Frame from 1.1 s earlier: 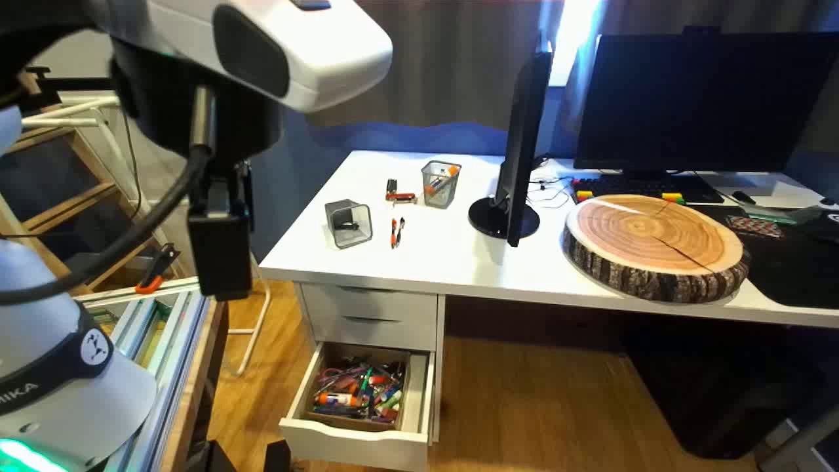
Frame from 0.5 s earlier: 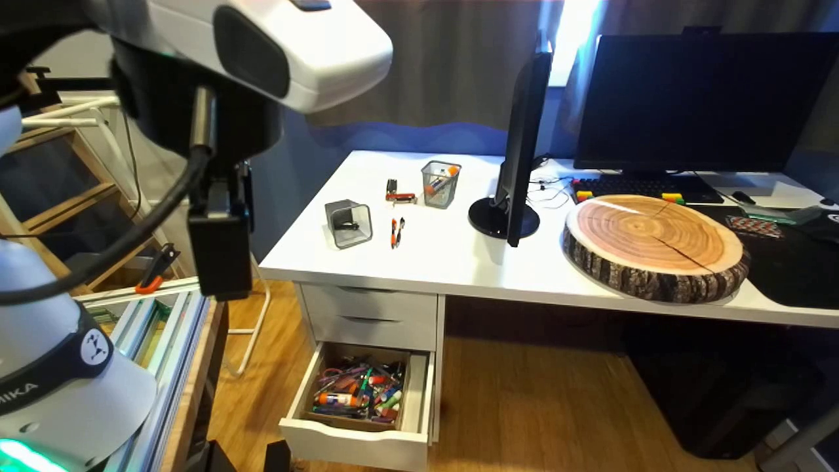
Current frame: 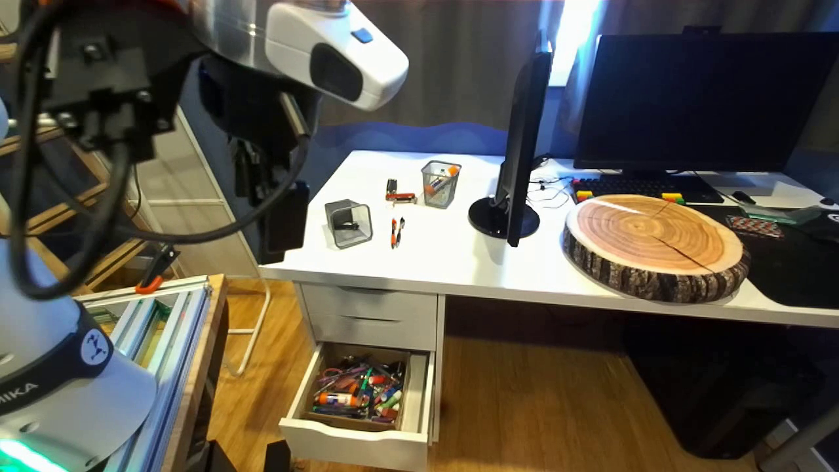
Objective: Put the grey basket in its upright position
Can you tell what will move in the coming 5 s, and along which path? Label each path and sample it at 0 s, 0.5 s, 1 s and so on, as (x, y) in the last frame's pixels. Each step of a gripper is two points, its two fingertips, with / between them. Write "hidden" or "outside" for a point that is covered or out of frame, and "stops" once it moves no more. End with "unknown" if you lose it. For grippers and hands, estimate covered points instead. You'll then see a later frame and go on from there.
gripper: (270, 261)/(249, 200) (303, 237)/(271, 193) (303, 253)/(269, 216) (313, 246)/(280, 209) (331, 225)/(305, 187) (338, 218)/(316, 183) (353, 223)/(337, 188) (355, 227)/(342, 193) (351, 218)/(345, 200) (348, 207)/(347, 205) (348, 193)/(348, 191)

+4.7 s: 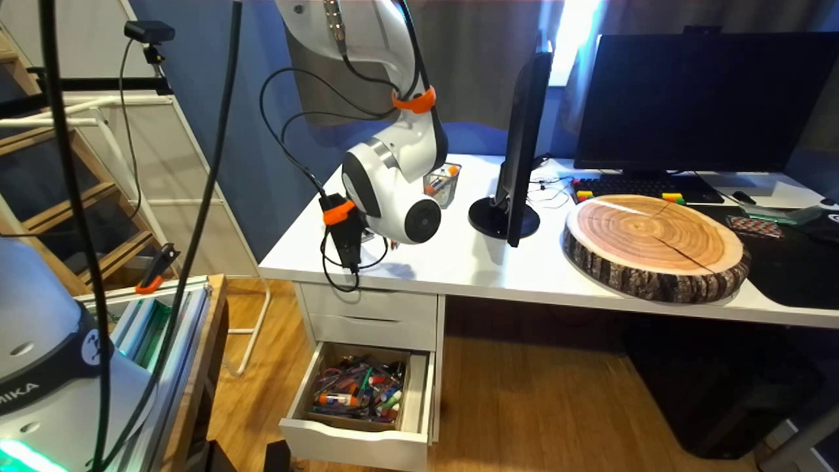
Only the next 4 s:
gripper: (349, 206)/(348, 204) (348, 187)/(346, 185) (343, 182)/(341, 180) (346, 204)/(345, 203) (357, 213)/(355, 212) (351, 211)/(349, 209) (361, 198)/(346, 188) (358, 163)/(334, 148) (337, 131)/(310, 119)

